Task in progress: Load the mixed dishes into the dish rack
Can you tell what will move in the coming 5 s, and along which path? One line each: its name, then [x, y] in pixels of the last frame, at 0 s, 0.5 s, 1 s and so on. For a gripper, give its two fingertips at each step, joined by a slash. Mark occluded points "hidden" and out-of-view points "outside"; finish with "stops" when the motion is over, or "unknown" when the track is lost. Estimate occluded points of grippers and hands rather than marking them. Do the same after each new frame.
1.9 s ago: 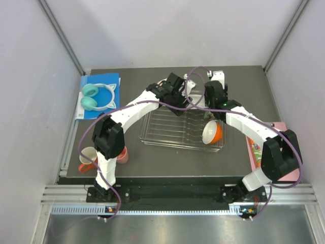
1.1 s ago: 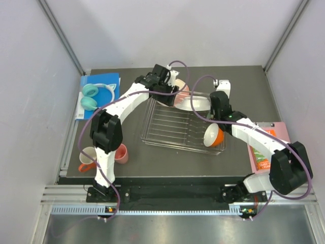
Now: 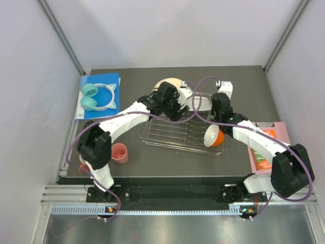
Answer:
wire dish rack: [184, 122] [185, 121] [184, 119] [180, 116] [180, 116] [180, 116] [180, 116] [182, 116] stops
white plate: [194, 104] [197, 102] [197, 94] [195, 94] [195, 94] [196, 94] [196, 94] [197, 95] stops
robot's left gripper: [172, 106]/[181, 117] [173, 97]/[182, 108] [175, 89]/[186, 98] [179, 90]/[190, 99] [181, 91]/[192, 100] [178, 92]/[191, 102] [154, 85]/[169, 95] [132, 99]/[145, 104] [133, 97]/[146, 100] [140, 96]/[153, 96] [149, 103]/[153, 103]
robot's right gripper: [217, 106]/[220, 106] [219, 106]/[221, 106] [220, 109]/[221, 109] [211, 118]/[212, 118] [202, 119]/[220, 118] [207, 109]/[227, 110] [220, 104]/[239, 110] [224, 107]/[242, 114] stops

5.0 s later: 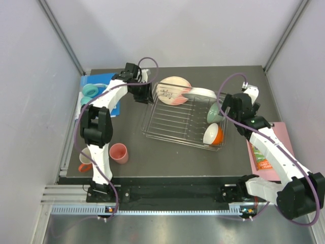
wire dish rack: [184, 116] [186, 119] [187, 135] [186, 139] [186, 140] [186, 140] [185, 138] [187, 138] stops
white plate: [200, 95] [201, 97] [205, 113] [205, 118] [207, 120] [206, 119] [205, 115] stops
green bowl: [216, 113] [217, 114] [220, 133] [219, 139] [219, 140] [219, 139] [219, 135] [220, 134] stops
orange and white bowl: [213, 134] [215, 136] [214, 157] [213, 163] [213, 165] [213, 164] [214, 159] [217, 158] [219, 157] stops
robot's left gripper: [148, 103]/[154, 103] [152, 109]/[153, 109] [153, 121]/[153, 121] [148, 130]/[152, 132] [146, 130]/[151, 131] [147, 130]/[151, 131] [145, 136]/[149, 137] [145, 143]/[148, 145] [146, 148]/[149, 150] [143, 115]/[147, 117] [137, 80]/[153, 85]
robot's right gripper: [225, 109]/[244, 115] [228, 108]/[247, 115] [231, 108]/[249, 115] [229, 113]/[247, 119] [230, 118]/[249, 125] [232, 125]/[250, 131] [229, 118]/[247, 124] [227, 118]/[245, 123] [226, 115]/[243, 120] [226, 110]/[245, 115] [224, 76]/[242, 81]

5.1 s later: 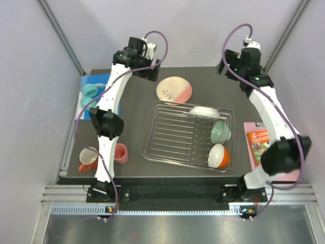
cream and pink plate: [174, 90] [174, 90] [174, 90] [176, 91] [179, 92] [176, 91] [176, 90] [176, 90] [179, 87] [198, 63] [213, 71]
robot's left gripper: [141, 76]/[156, 80] [144, 85]/[157, 85] [149, 89]/[161, 88] [154, 87]/[165, 86] [164, 89]/[174, 89] [162, 87]/[173, 87] [162, 85]/[173, 85] [165, 85]/[176, 85] [154, 88]/[165, 87] [108, 75]/[122, 73] [104, 99]/[120, 101]
robot's right gripper: [217, 68]/[235, 73] [194, 82]/[208, 87] [188, 81]/[199, 87] [187, 87]/[199, 91] [185, 88]/[195, 92] [187, 90]/[192, 92] [182, 87]/[186, 92] [180, 90]/[181, 91] [183, 88]/[184, 88] [202, 62]/[203, 63] [220, 73]/[222, 71]

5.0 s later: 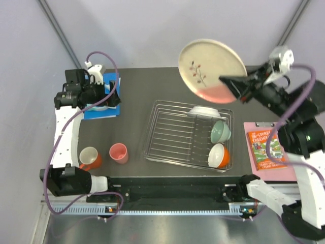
cream and pink plate: [213, 71] [215, 119] [203, 127] [201, 132] [201, 141] [199, 146] [198, 145] [197, 139] stops
robot's left gripper: [104, 99]/[120, 101] [101, 106]/[118, 108] [101, 110]/[118, 112] [100, 112]/[117, 113] [102, 116]/[118, 117] [103, 117]/[119, 118] [103, 118]/[120, 119] stops
robot's right gripper: [220, 73]/[222, 71] [220, 118]/[222, 116] [208, 126]/[209, 124] [205, 131]/[206, 128] [206, 140]/[207, 138] [205, 144]/[205, 142] [203, 145]/[203, 142] [202, 136]/[202, 134] [204, 139]/[204, 137] [203, 139]/[203, 137] [200, 140]/[200, 138]

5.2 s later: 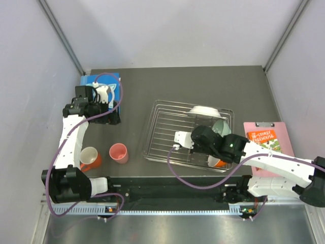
pink cup: [119, 154] [119, 154] [119, 154] [119, 154] [119, 154] [119, 154] [119, 154] [119, 153] [121, 124] [132, 104] [146, 101]
robot's left gripper: [104, 120]/[120, 121] [104, 121]/[120, 123] [104, 122]/[121, 123] [104, 122]/[121, 123] [104, 121]/[120, 123] [103, 123]/[119, 126] [105, 139]/[118, 146] [112, 145]/[120, 151] [116, 138]/[116, 138] [122, 94]/[122, 94] [138, 96]/[138, 96]
robot's right gripper: [199, 139]/[200, 137] [198, 137]/[198, 135] [201, 139]/[202, 136] [203, 138]/[203, 136] [208, 145]/[215, 126] [200, 129]/[215, 110] [179, 125]/[196, 108] [176, 125]/[195, 112] [180, 118]/[199, 110] [165, 113]/[172, 109] [157, 114]/[152, 113]

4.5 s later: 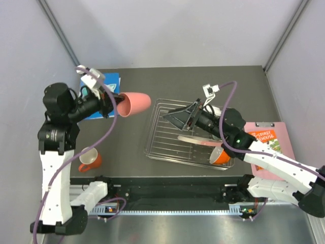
pink cup: [134, 104] [147, 101] [148, 106] [147, 109] [149, 106] [161, 103] [168, 111] [168, 118] [166, 120] stops
robot's left gripper: [124, 95]/[124, 95] [138, 96]/[138, 96] [139, 99]/[139, 99] [139, 103]/[139, 103] [132, 102]/[140, 108] [106, 99]/[124, 103] [94, 112]/[114, 114] [89, 124]/[109, 126] [83, 125]/[104, 130] [76, 131]/[96, 138] [74, 132]/[92, 141]
robot's right gripper: [163, 114]/[169, 110] [157, 114]/[152, 113] [153, 113]/[148, 113] [149, 109]/[144, 109] [142, 109]/[143, 108] [161, 99]/[172, 95] [167, 115]/[177, 108] [164, 121]/[173, 113] [162, 122]/[171, 115] [159, 123]/[171, 113] [159, 119]/[173, 108]

